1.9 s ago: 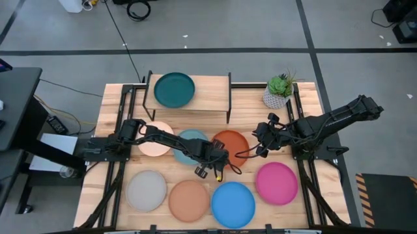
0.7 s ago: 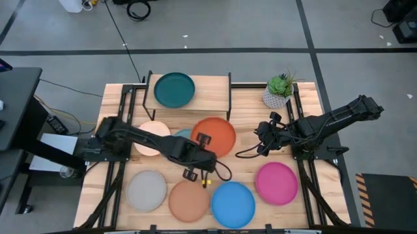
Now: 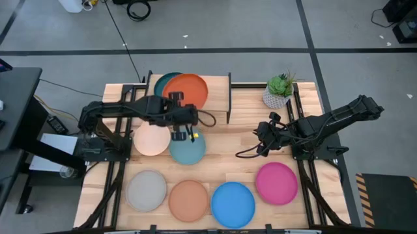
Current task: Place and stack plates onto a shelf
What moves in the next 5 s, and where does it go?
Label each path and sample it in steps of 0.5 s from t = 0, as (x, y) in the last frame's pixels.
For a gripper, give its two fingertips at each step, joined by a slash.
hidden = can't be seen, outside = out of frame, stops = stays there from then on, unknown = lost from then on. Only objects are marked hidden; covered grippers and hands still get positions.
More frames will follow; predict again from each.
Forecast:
orange plate: (185, 92) (171, 83) (175, 86) stops
robot's left gripper: (186, 114)/(186, 115) (174, 103)/(174, 103) (177, 103)/(177, 104) (177, 102)/(178, 106) (187, 122)/(187, 128) (165, 169)/(165, 175) (180, 181)/(180, 185) (208, 185)/(207, 188) (212, 183)/(209, 184) (216, 187)/(210, 187) (219, 187)/(214, 185)

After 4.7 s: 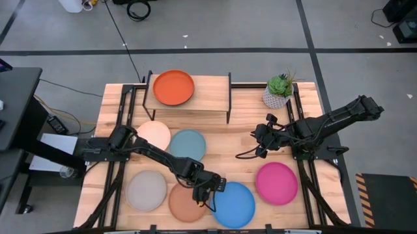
bright blue plate: (233, 205) (233, 205) (233, 206) (233, 206) (231, 205) (231, 203) (229, 191) (215, 155) (188, 107) (173, 86) (170, 88)
robot's left gripper: (217, 187)/(212, 186) (219, 187)/(214, 185) (220, 187)/(215, 185) (218, 190)/(214, 186) (216, 194)/(213, 189) (216, 191)/(214, 189) (214, 182)/(214, 182) (200, 165)/(200, 165) (174, 120)/(174, 120) (167, 105)/(167, 105) (168, 104)/(168, 105)

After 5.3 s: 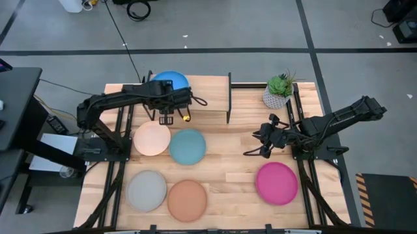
magenta plate: (276, 183) (276, 183) (276, 183) (265, 182) (253, 181) (242, 174) (235, 172) (235, 172) (224, 159) (206, 138) (189, 116)
robot's left gripper: (169, 100)/(169, 106) (195, 127)/(194, 134) (195, 154)/(193, 160) (194, 157)/(193, 163) (202, 159)/(199, 165) (216, 165)/(210, 171) (223, 167)/(216, 170) (224, 168)/(220, 169) (222, 168)/(221, 169) (205, 165)/(204, 166) (177, 123)/(177, 125)
robot's right gripper: (253, 135)/(253, 134) (259, 159)/(259, 156) (263, 168)/(262, 163) (263, 167)/(262, 165) (252, 162)/(252, 162) (243, 155)/(243, 155) (238, 154)/(238, 154) (237, 155)/(237, 154) (236, 155)/(236, 153) (247, 144)/(248, 139) (248, 142)/(248, 137)

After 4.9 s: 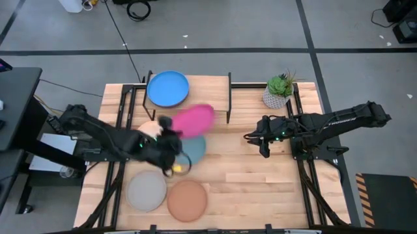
magenta plate: (192, 122) (175, 95) (169, 92) (168, 90) stops
light teal plate: (188, 147) (188, 147) (188, 147) (188, 147) (188, 147) (188, 147) (188, 147) (188, 147) (189, 146) (194, 136) (202, 118)
robot's left gripper: (183, 134)/(183, 136) (169, 103)/(170, 105) (165, 101)/(165, 103) (167, 98)/(168, 106) (185, 138)/(183, 146) (180, 165)/(179, 172) (185, 161)/(184, 167) (186, 162)/(185, 168) (185, 162)/(185, 165) (188, 166)/(188, 166) (202, 152)/(201, 152)
robot's right gripper: (248, 142)/(249, 137) (247, 144)/(248, 139) (247, 144)/(248, 139) (247, 144)/(247, 139) (246, 148)/(246, 144) (243, 148)/(243, 144) (238, 156)/(238, 150) (234, 162)/(234, 157) (234, 162)/(234, 157) (235, 160)/(235, 155) (239, 156)/(239, 150)

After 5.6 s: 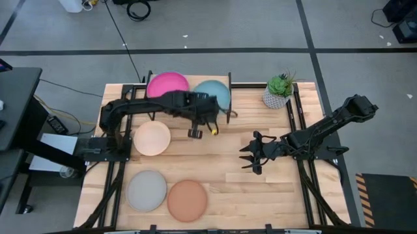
robot's left gripper: (205, 119)/(205, 119) (207, 112)/(207, 112) (204, 112)/(204, 112) (202, 110)/(202, 111) (203, 108)/(203, 109) (205, 109)/(205, 110) (204, 105)/(204, 111) (198, 145)/(197, 151) (188, 172)/(188, 178) (189, 178)/(189, 184) (189, 178)/(189, 183)

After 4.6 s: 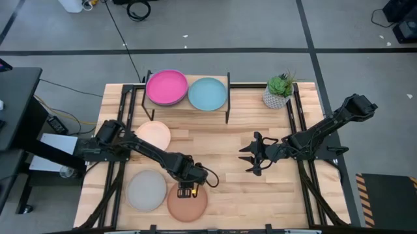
tan plate: (187, 201) (187, 201) (187, 201) (188, 195) (194, 173) (205, 118) (212, 92) (209, 92) (208, 92) (207, 97) (207, 98)
robot's left gripper: (188, 178)/(188, 184) (189, 178)/(189, 183) (190, 179)/(189, 182) (190, 176)/(190, 176) (196, 150)/(196, 150) (201, 98)/(201, 98) (203, 74)/(203, 74) (202, 75)/(203, 75) (201, 74)/(201, 75) (201, 70)/(203, 76) (214, 98)/(213, 105)

